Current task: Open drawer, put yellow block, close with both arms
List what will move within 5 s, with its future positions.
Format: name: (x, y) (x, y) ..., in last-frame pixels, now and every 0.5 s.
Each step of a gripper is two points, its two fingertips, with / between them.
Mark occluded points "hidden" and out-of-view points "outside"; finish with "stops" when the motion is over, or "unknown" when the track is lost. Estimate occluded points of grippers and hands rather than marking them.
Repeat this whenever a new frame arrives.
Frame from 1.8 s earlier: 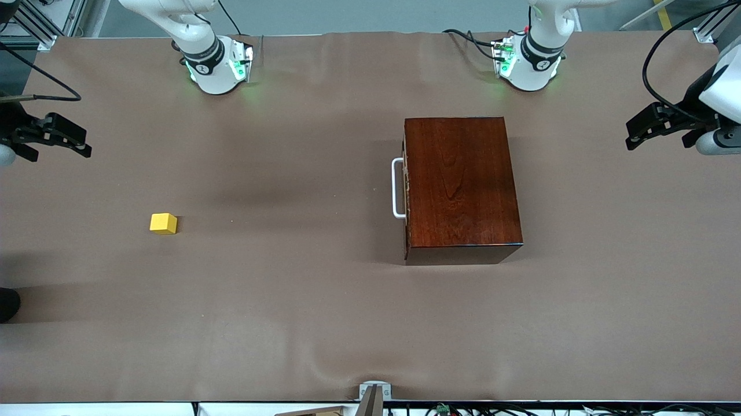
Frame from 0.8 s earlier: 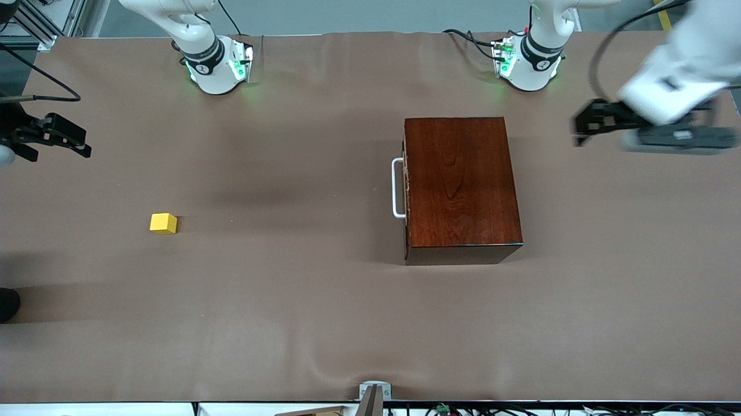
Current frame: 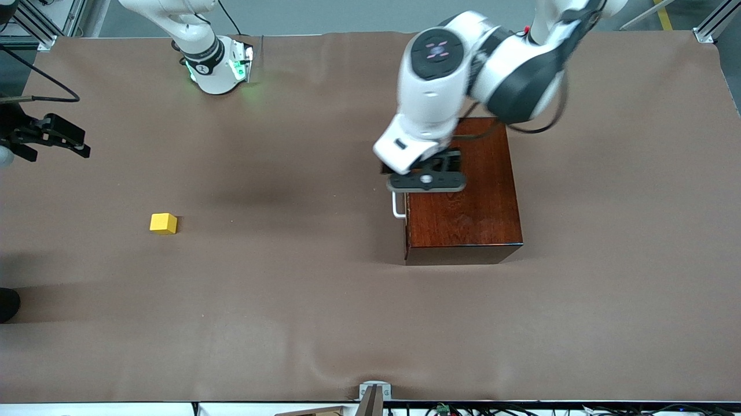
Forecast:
wooden drawer with white handle: (450, 190) (450, 190) (450, 190) (450, 190) (449, 190) (437, 190) (428, 190) (421, 190) (413, 190) stops
robot's left gripper: (398, 179)/(439, 178) (355, 185)/(391, 180) (359, 188)/(392, 184) (364, 190)/(395, 185) (365, 193)/(395, 186) (351, 197)/(382, 189) (330, 196)/(362, 188) (324, 195)/(355, 188) (323, 195)/(354, 187) (315, 190)/(347, 183) (323, 183)/(360, 174)
robot's right gripper: (39, 157)/(87, 154) (39, 158)/(88, 154) (36, 159)/(84, 156) (37, 160)/(85, 158) (46, 168)/(92, 166) (60, 178)/(104, 175) (73, 191)/(114, 188) (79, 200)/(118, 198) (85, 206)/(124, 205) (90, 218)/(126, 218) (109, 225)/(142, 226)

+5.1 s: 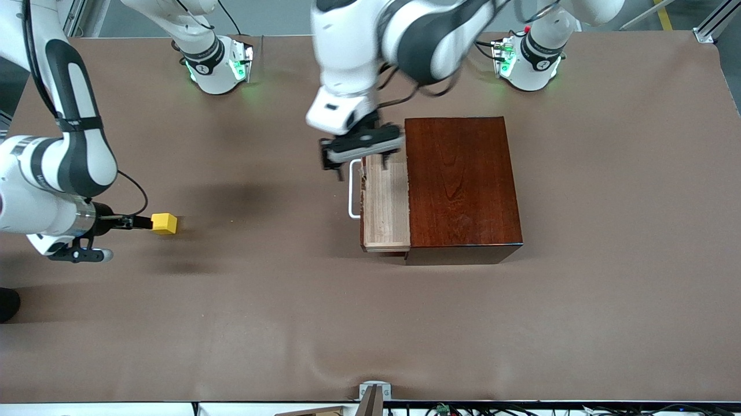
yellow block: (163, 223) (163, 223) (163, 223) (163, 223) (164, 224) (164, 223) (166, 218) (177, 212) (210, 200) (255, 180) (295, 163)
robot's left gripper: (339, 179)/(379, 169) (426, 187)/(472, 173) (542, 190)/(591, 173) (610, 177)/(662, 163) (623, 164)/(677, 152) (650, 138)/(705, 132) (634, 130)/(686, 125) stops
robot's right gripper: (117, 224)/(149, 225) (129, 225)/(160, 226) (136, 224)/(165, 226) (141, 226)/(170, 227) (152, 226)/(169, 227) (152, 224)/(169, 225) (152, 220)/(169, 222) (160, 212)/(177, 216) (193, 199)/(210, 207) (240, 177)/(256, 190) (282, 158)/(295, 174)

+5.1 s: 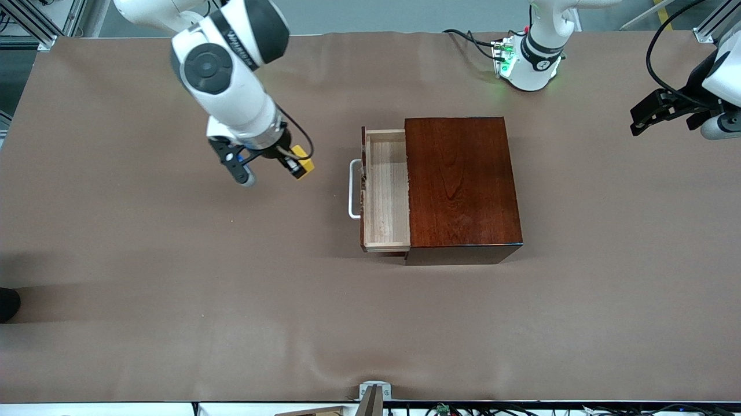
yellow block: (300, 161) (338, 158) (368, 162) (384, 166) (387, 170) (385, 173) stops
robot's left gripper: (635, 131)/(687, 126) (635, 136)/(687, 131) (633, 140)/(684, 134) (630, 139)/(681, 134) (628, 140)/(679, 135) (627, 140)/(679, 135) (616, 142)/(667, 139) (559, 147)/(608, 142) (476, 158)/(518, 148) (405, 166)/(441, 148) (345, 192)/(373, 171)
robot's right gripper: (287, 157)/(300, 173) (328, 154)/(338, 171) (360, 156)/(368, 174) (375, 157)/(381, 175) (379, 161)/(384, 179) (378, 164)/(382, 182) (379, 160)/(385, 190) (372, 168)/(376, 201) (348, 177)/(352, 213) (311, 182)/(318, 221) (262, 183)/(273, 222)

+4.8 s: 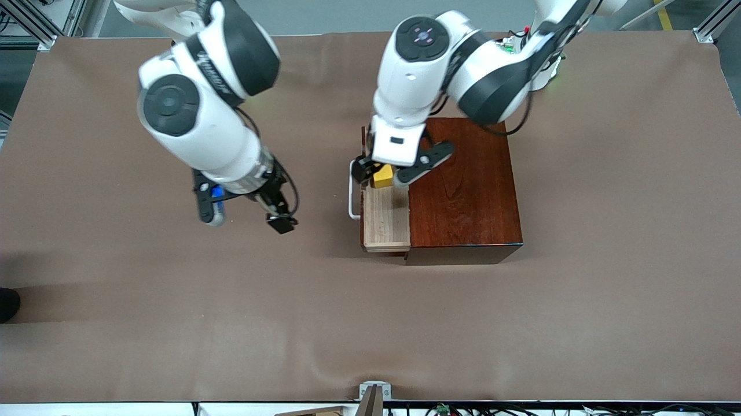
yellow block: (382, 174) (382, 174) (382, 174) (384, 174) (392, 174) (403, 174) hidden hidden hidden hidden hidden
wooden drawer with white handle: (409, 190) (409, 190) (409, 190) (410, 190) (418, 190) (433, 190) (448, 190) stops
robot's left gripper: (364, 183)/(396, 162) (324, 200)/(349, 178) (311, 211)/(334, 191) (318, 212)/(340, 193) (335, 214)/(355, 191) (352, 214)/(370, 190) (375, 210)/(390, 183) (364, 213)/(380, 186) (353, 200)/(380, 175) (427, 193)/(462, 169) (505, 171)/(547, 154)
robot's right gripper: (283, 184)/(293, 222) (225, 184)/(240, 223) (181, 179)/(201, 214) (124, 163)/(155, 189) (73, 150)/(113, 163) (60, 150)/(106, 147) (67, 146)/(114, 139) (61, 145)/(109, 136) (57, 145)/(105, 137) (50, 144)/(99, 137) (49, 143)/(98, 136)

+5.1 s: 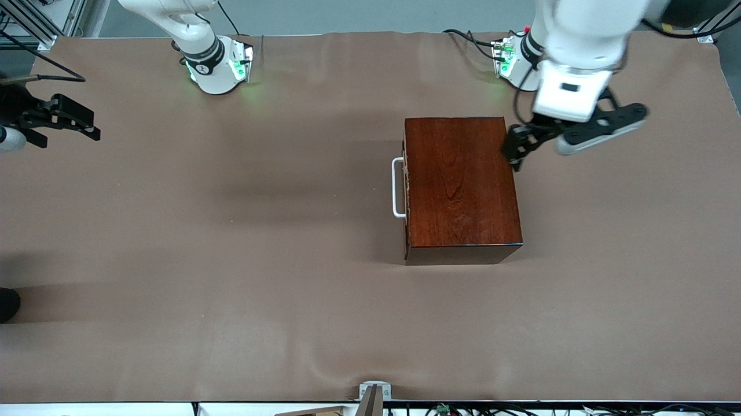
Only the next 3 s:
robot's left gripper: (516, 169)/(559, 153) (567, 166)/(615, 158) (602, 159)/(652, 153) (625, 142)/(678, 140) (623, 138)/(675, 136) (627, 136)/(680, 133) (629, 141)/(682, 139)
robot's right gripper: (49, 143)/(98, 136) (49, 143)/(98, 136) (48, 143)/(97, 136) (29, 142)/(77, 138) (41, 144)/(90, 138) (49, 144)/(99, 137) (48, 144)/(98, 138)

